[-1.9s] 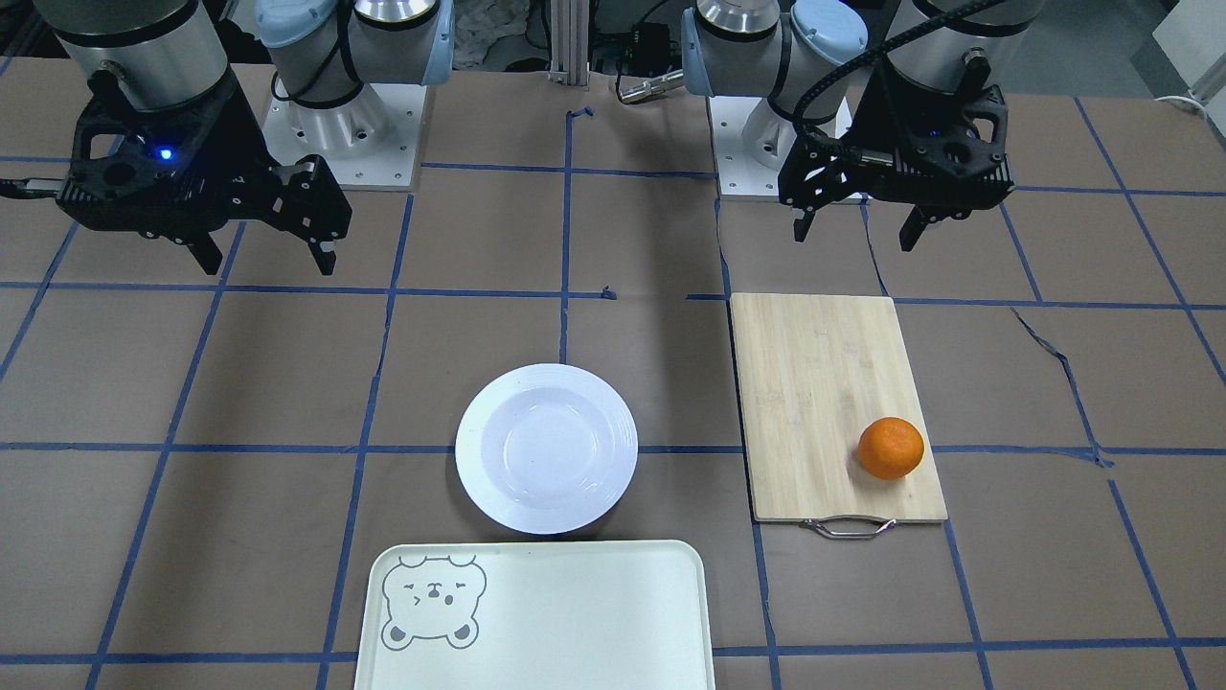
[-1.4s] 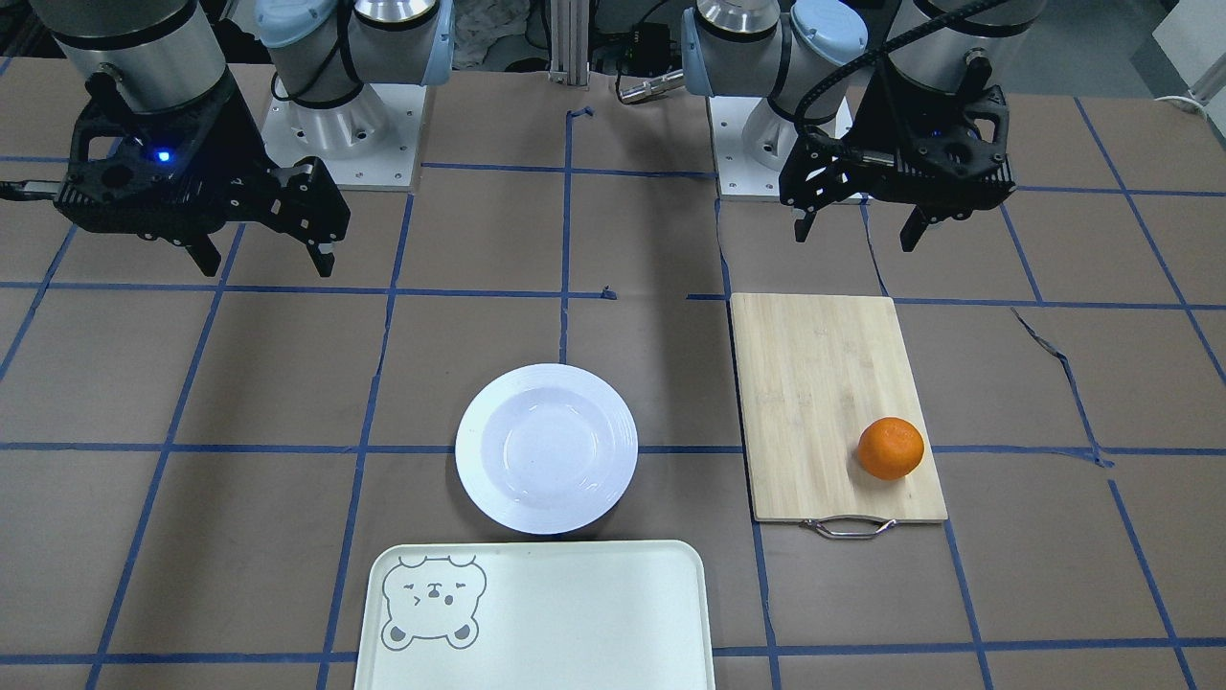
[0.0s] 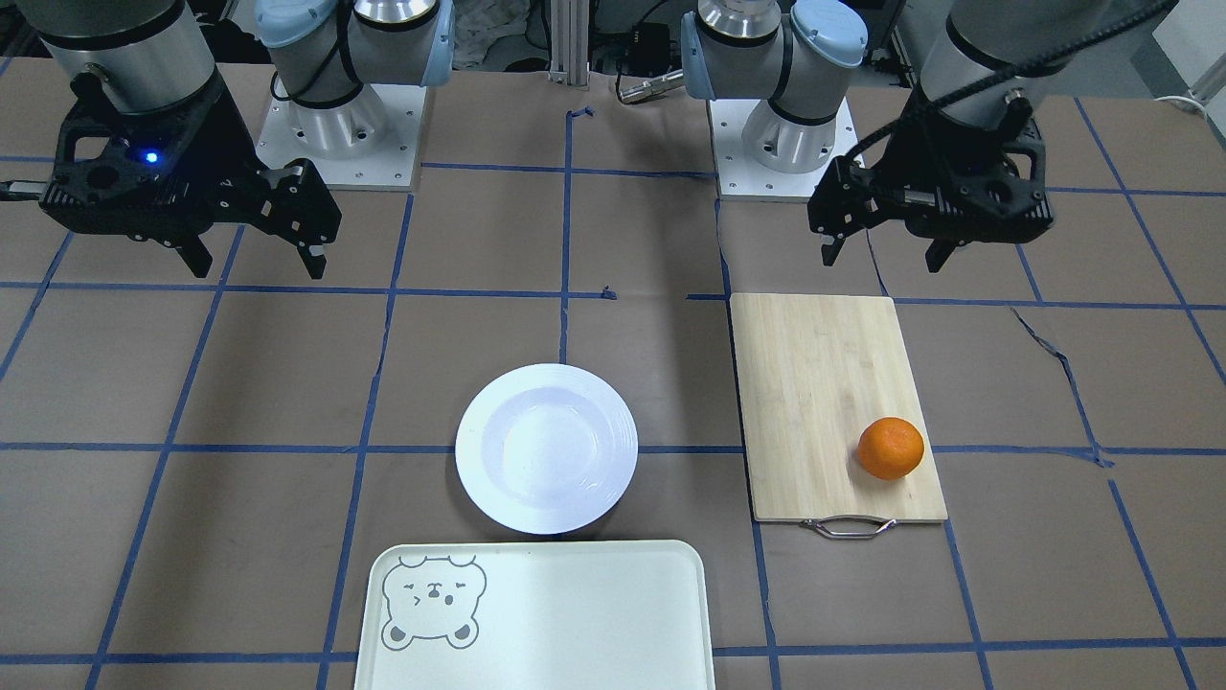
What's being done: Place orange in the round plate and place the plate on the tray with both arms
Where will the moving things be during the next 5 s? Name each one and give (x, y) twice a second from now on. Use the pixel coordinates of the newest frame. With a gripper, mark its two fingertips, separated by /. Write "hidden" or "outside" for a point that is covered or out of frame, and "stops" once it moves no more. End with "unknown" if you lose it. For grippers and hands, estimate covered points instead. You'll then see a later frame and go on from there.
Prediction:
orange: (889, 448) (889, 448) (888, 449) (887, 450) (889, 450) (841, 457) (755, 468) (673, 476) (625, 460) (577, 444) (546, 431)
robot's left gripper: (922, 265)/(827, 260) (926, 367)/(838, 365) (939, 458)/(861, 458) (937, 445)/(865, 444) (925, 439)/(862, 437) (922, 452)/(868, 452) (851, 463)/(797, 474) (691, 447)/(638, 468) (591, 413)/(540, 435) (574, 405)/(526, 425) (592, 413)/(527, 438)
robot's right gripper: (316, 271)/(211, 270) (316, 272)/(211, 270) (316, 271)/(211, 270) (316, 271)/(211, 270) (316, 271)/(211, 270) (314, 272)/(209, 271) (314, 272)/(209, 271) (311, 272)/(206, 271) (309, 272)/(204, 271) (308, 273)/(203, 272) (290, 284)/(190, 285)

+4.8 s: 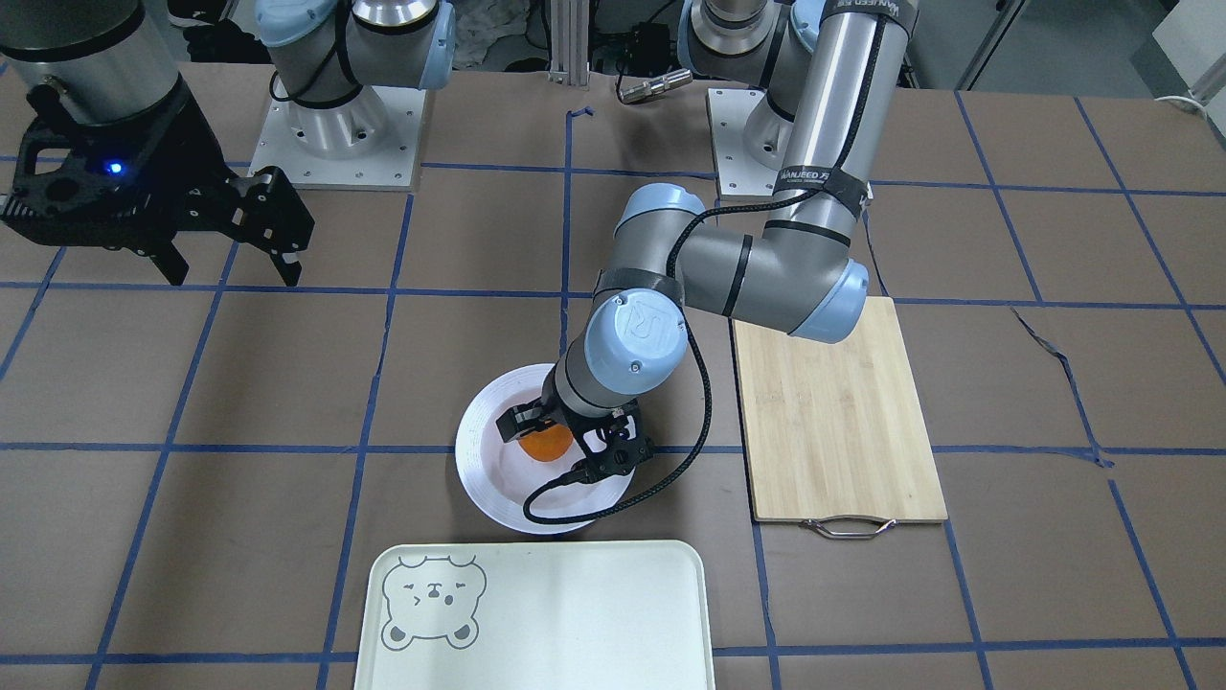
orange: (546, 433) (546, 428) (546, 427) (546, 427) (546, 427) (546, 427) (548, 428) (550, 429) (552, 429) (545, 458) (539, 486)
white round plate: (546, 448) (546, 448) (546, 448) (546, 448) (546, 448) (546, 449) (548, 449) (550, 450) (552, 450) (543, 482) (534, 513)
robot's left gripper: (581, 408)/(521, 431) (655, 399)/(583, 423) (797, 299)/(709, 305) (834, 269)/(738, 261) stops
robot's right gripper: (293, 279)/(189, 278) (296, 300)/(203, 303) (383, 382)/(314, 393) (453, 425)/(403, 437) (485, 425)/(443, 435) (510, 417)/(468, 428) (513, 420)/(472, 428) (512, 427)/(485, 429) (507, 430)/(494, 430) (503, 430)/(498, 431) (492, 440)/(488, 440)

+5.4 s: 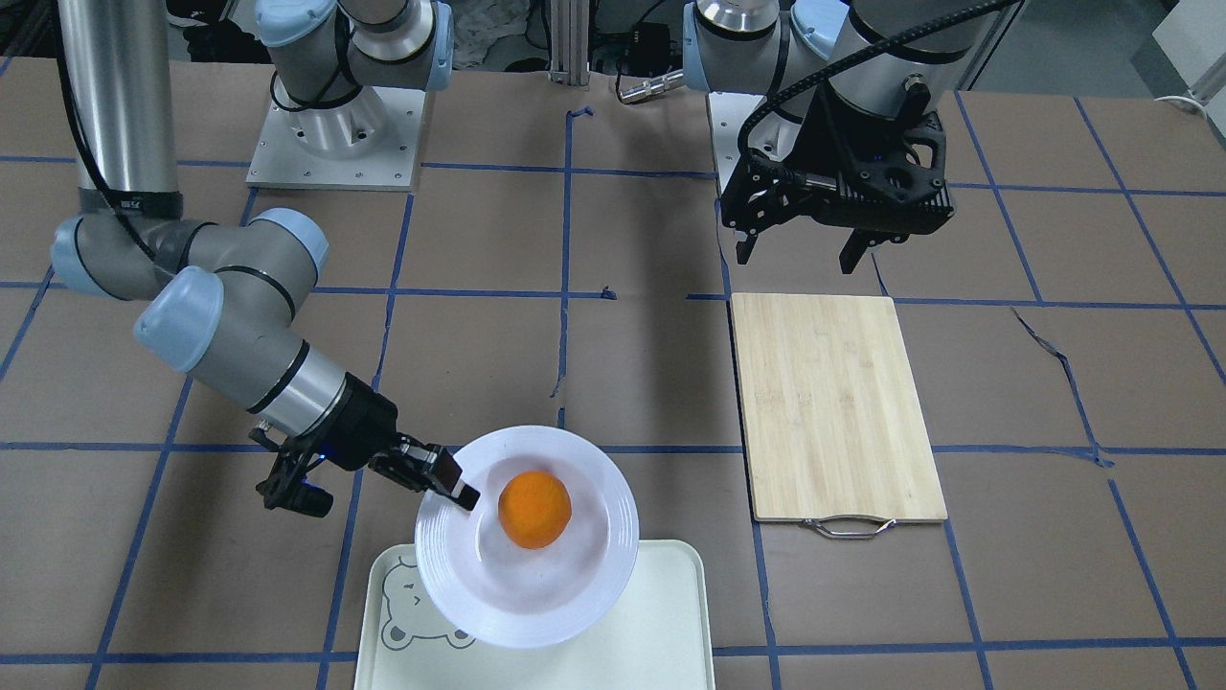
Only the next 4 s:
orange: (534, 508) (543, 557) (552, 606) (561, 656) (521, 655) (481, 652) stops
white round plate: (527, 537) (526, 576) (524, 615) (523, 654) (516, 657) stops
robot's right gripper: (475, 502)/(471, 501) (455, 617)/(450, 615) (459, 639)/(454, 637) (466, 642)/(449, 633) (430, 655)/(379, 638) (329, 605)/(255, 597) (272, 424)/(171, 419) (310, 324)/(202, 322) (319, 287)/(214, 284)

